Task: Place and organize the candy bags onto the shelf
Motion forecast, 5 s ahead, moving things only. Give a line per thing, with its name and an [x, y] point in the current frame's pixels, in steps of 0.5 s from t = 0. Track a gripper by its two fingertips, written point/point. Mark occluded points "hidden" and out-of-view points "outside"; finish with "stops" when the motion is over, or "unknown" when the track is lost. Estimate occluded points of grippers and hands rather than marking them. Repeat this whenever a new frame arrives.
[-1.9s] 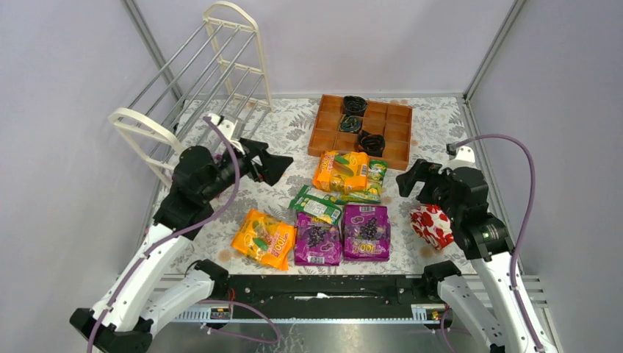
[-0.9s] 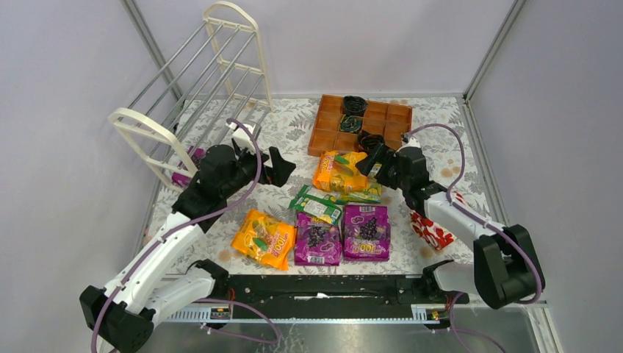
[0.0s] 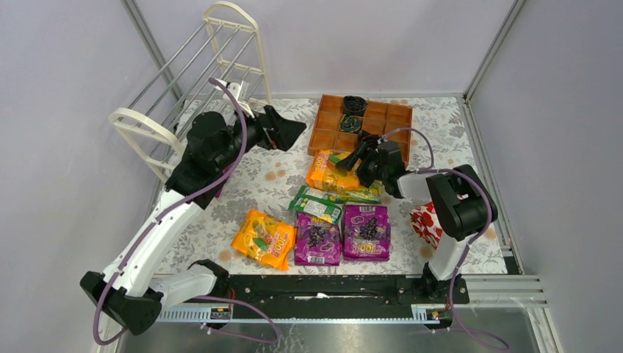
orange candy bag: [334, 172] [317, 172] [303, 175] [282, 150] [247, 130] [216, 123] [199, 128] [192, 134] [187, 137] stops
robot's left gripper: [281, 118]/[305, 123] [266, 118]/[292, 126] [250, 117]/[278, 126] [242, 116]/[271, 124] [228, 115]/[259, 122] [184, 121]/[219, 121] [153, 130]/[188, 124] [146, 132]/[180, 127] [153, 131]/[185, 128] [154, 131]/[186, 128] [181, 120]/[213, 120]
robot's right gripper: [337, 165]/[348, 176] [324, 170]/[331, 176] [311, 171]/[314, 175] [289, 144]/[290, 148] [249, 124]/[250, 127] [224, 122]/[226, 125] [204, 127]/[206, 131] [195, 130]/[198, 134] [189, 136]/[193, 140] [189, 141]/[199, 149] [215, 155]/[232, 163]

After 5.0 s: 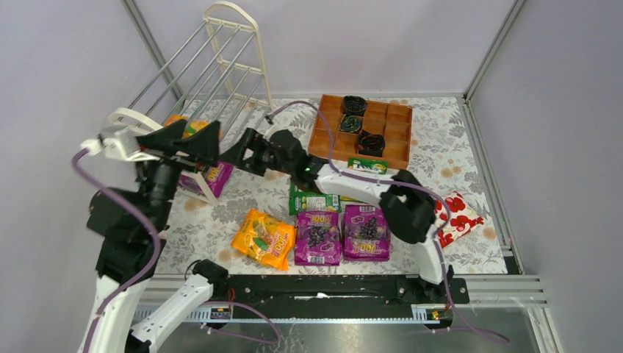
orange candy bag: [264, 239] [264, 239] [264, 239] [264, 239] [263, 239] [256, 237] [251, 234] [250, 231] [259, 227] [266, 195] [256, 131]
green and white candy bag: [314, 196] [314, 196] [314, 195] [314, 193] [313, 186] stops
purple candy bag: [318, 239] [318, 239] [319, 238] [327, 233] [341, 223] stops
purple candy bag: [366, 233] [366, 233] [367, 233] [374, 230] [387, 226] stops
robot's left gripper: [187, 118]/[219, 119] [224, 125]/[254, 131] [223, 126]/[254, 131] [223, 127]/[254, 131] [222, 127]/[252, 131] [221, 128]/[252, 132] [221, 129]/[252, 133] [221, 129]/[252, 133] [222, 129]/[252, 132] [217, 129]/[248, 133] [203, 131]/[234, 134]
robot's right gripper: [220, 158]/[237, 165] [270, 216]/[289, 211] [260, 266]/[280, 257] [281, 257]/[304, 251] [286, 235]/[311, 235] [265, 239]/[284, 245] [260, 228]/[270, 231] [262, 224]/[267, 226] [270, 219]/[274, 220] [280, 198]/[283, 199] [268, 126]/[270, 128]

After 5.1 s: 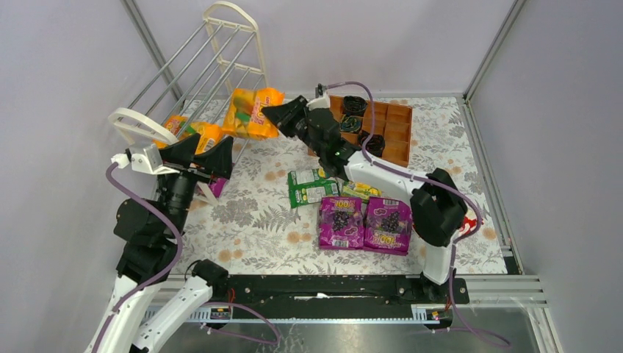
orange candy bag: [253, 113] [237, 85] [228, 93] [215, 103] stops
robot's left gripper: [200, 132]/[231, 134] [192, 133]/[223, 135] [185, 135]/[216, 135] [184, 135]/[216, 135] [186, 135]/[217, 135] [188, 135]/[219, 136] [188, 135]/[219, 136] [188, 135]/[219, 136] [189, 135]/[220, 135] [199, 131]/[231, 130] [226, 109]/[259, 106]
robot's right gripper: [264, 108]/[266, 110] [246, 80]/[247, 82] [238, 88]/[238, 90] [226, 98]/[226, 101] [222, 99]/[228, 112] [227, 105]/[237, 118] [228, 110]/[230, 114] [226, 111]/[227, 113] [231, 120]/[237, 126] [249, 129]/[265, 136] [263, 150]/[279, 154]

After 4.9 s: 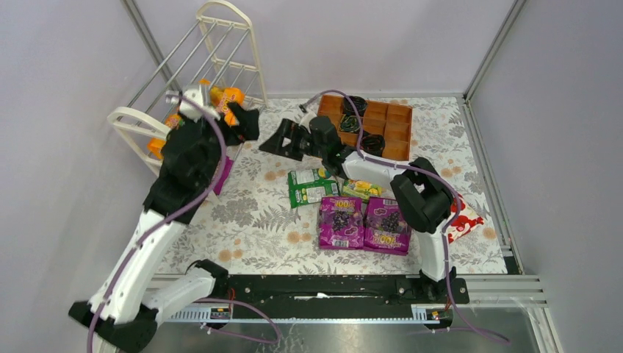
orange candy bag: [211, 105] [211, 105] [211, 105] [211, 105] [219, 107] [231, 111] [234, 112] [233, 112] [230, 108] stops
white wire shelf: [193, 99] [193, 99] [193, 99] [193, 99] [199, 100] [211, 103] [216, 103] stops
robot's left gripper: [225, 113]/[257, 109] [230, 66]/[263, 60] [205, 56]/[237, 49] [221, 62]/[243, 58] [226, 65]/[242, 62] [240, 76]/[254, 74] [229, 84]/[255, 78] [220, 92]/[242, 85] [219, 92]/[236, 87] [221, 91]/[237, 86] [235, 86]/[261, 81]
robot's right gripper: [261, 148]/[277, 152] [284, 165]/[303, 161] [287, 162]/[305, 157] [289, 161]/[306, 156] [288, 161]/[305, 156] [283, 157]/[298, 158] [260, 125]/[268, 136] [240, 125]/[245, 130] [232, 123]/[235, 123] [230, 124]/[238, 125] [247, 137]/[267, 136]

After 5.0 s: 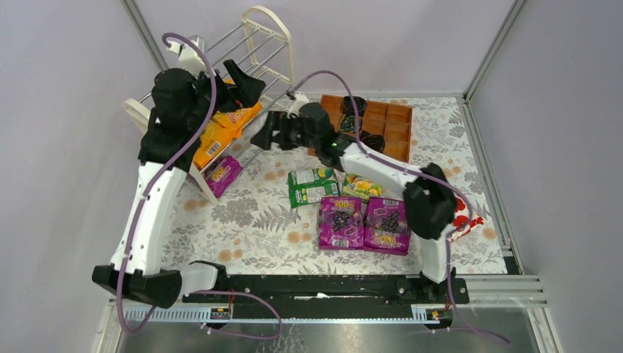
robot's left gripper: [238, 86]/[264, 82] [294, 174]/[316, 181] [286, 202]/[310, 202] [288, 211]/[310, 209] [287, 208]/[308, 205] [284, 198]/[302, 195] stops
robot's right gripper: [252, 141]/[272, 139] [319, 175]/[342, 170] [324, 170]/[347, 169] [325, 172]/[345, 176] [316, 172]/[331, 178] [309, 174]/[322, 181] [305, 172]/[313, 181] [312, 176]/[329, 184] [307, 179]/[323, 188] [311, 181]/[316, 187] [313, 182]/[314, 184]

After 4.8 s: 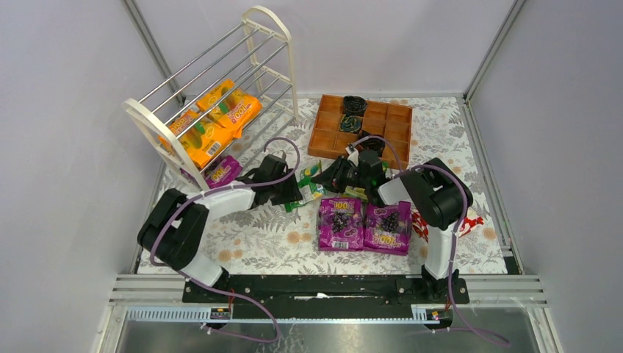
green and white candy bag: [305, 186] [307, 188] [287, 130] [221, 78] [189, 92] [181, 103] stops
robot's left gripper: [290, 200]/[302, 197] [283, 183]/[301, 181] [224, 121]/[255, 133] [141, 116]/[175, 127] [111, 139]/[145, 145] [120, 138]/[154, 143] [130, 132]/[165, 137] [135, 131]/[170, 136] stops
robot's right gripper: [311, 180]/[313, 183] [316, 181]/[316, 181] [305, 132]/[305, 132] [235, 71]/[235, 71] [192, 95]/[192, 96] [187, 105]/[187, 105] [173, 112]/[196, 118] [177, 119]/[191, 121] [175, 124]/[179, 125] [180, 127]/[197, 128] [189, 119]/[210, 122]

